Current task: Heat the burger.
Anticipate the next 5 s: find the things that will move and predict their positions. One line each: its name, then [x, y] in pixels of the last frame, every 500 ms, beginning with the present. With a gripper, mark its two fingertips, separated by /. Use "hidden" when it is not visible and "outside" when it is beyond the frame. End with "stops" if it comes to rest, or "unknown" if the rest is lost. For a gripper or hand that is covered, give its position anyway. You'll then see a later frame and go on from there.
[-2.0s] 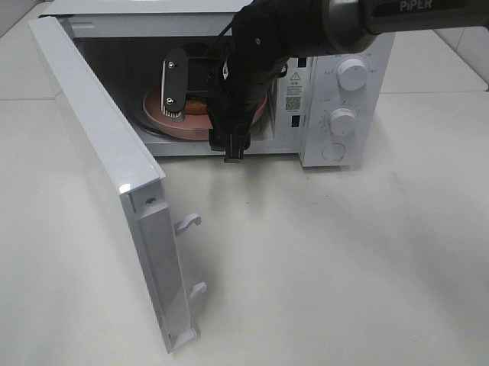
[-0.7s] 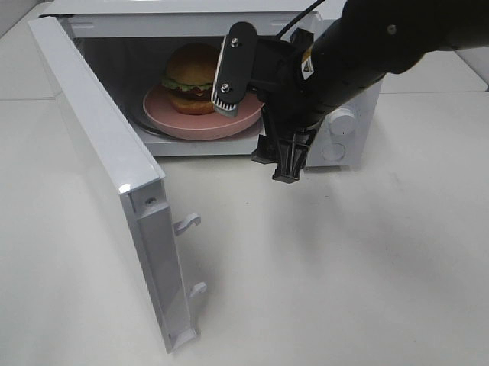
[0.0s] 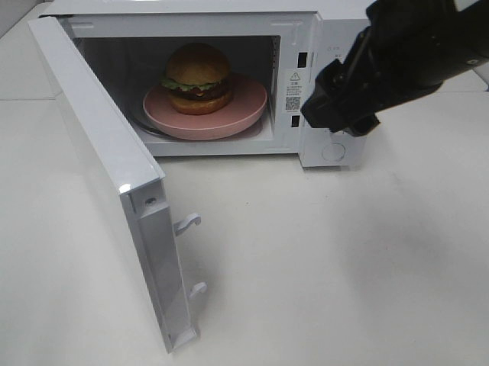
right gripper: [305, 115]/[307, 106] [380, 146]/[381, 139] [436, 163]/[435, 156] outside outside outside outside outside outside outside outside

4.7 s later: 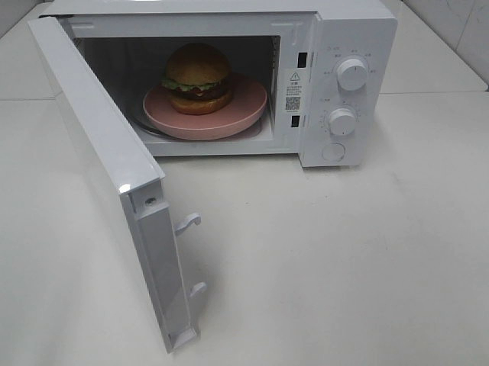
white microwave door: [112, 169] [112, 169] [112, 169] [112, 169] [112, 169] [112, 169] [121, 167] [171, 135] [180, 112] [183, 99] [182, 97]
left gripper: outside outside outside outside outside [8, 103]/[11, 114] [66, 106]/[68, 116] [111, 96]/[112, 106] [163, 94]/[164, 104] [202, 85]/[202, 95] [233, 84]/[233, 94]

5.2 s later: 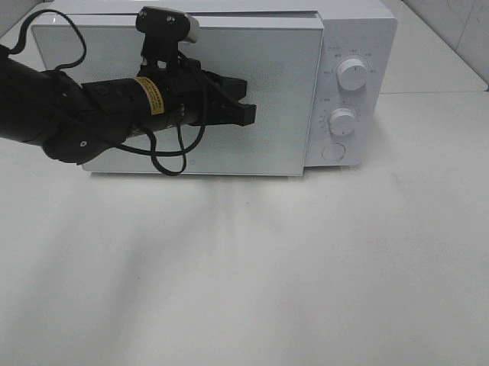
left gripper: [245, 84]/[245, 93] [276, 77]/[275, 86] [281, 79]/[281, 88] [246, 105]/[244, 116] [144, 171]/[142, 181] [28, 259]/[26, 266] outside outside outside outside outside

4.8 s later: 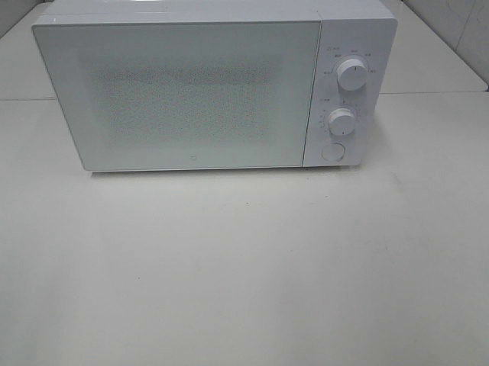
right gripper: outside outside outside outside outside outside [432, 71]/[438, 59] [402, 96]/[423, 89] [372, 120]/[409, 119] [347, 142]/[397, 145] [345, 130]/[395, 133]

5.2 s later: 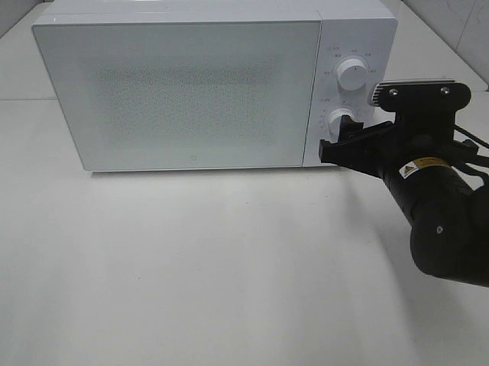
right gripper: [345, 120]/[393, 124] [323, 125]/[371, 126] [318, 119]/[365, 121] [313, 122]/[364, 122] [317, 123]/[362, 122] [323, 123]/[359, 121] [328, 121]/[355, 123] [332, 116]/[351, 127] [336, 112]/[346, 132] [338, 109]/[343, 134] [340, 108]/[342, 134]

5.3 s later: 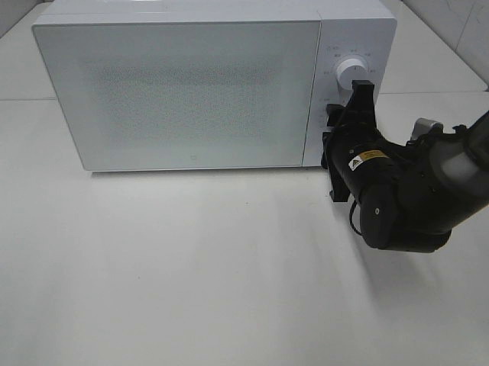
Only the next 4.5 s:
right gripper: [342, 108]/[341, 134] [342, 108]/[341, 134] [347, 101]/[345, 135] [338, 110]/[346, 146] [316, 101]/[319, 109] [324, 162]/[330, 163] [399, 243]/[404, 239] outside outside outside

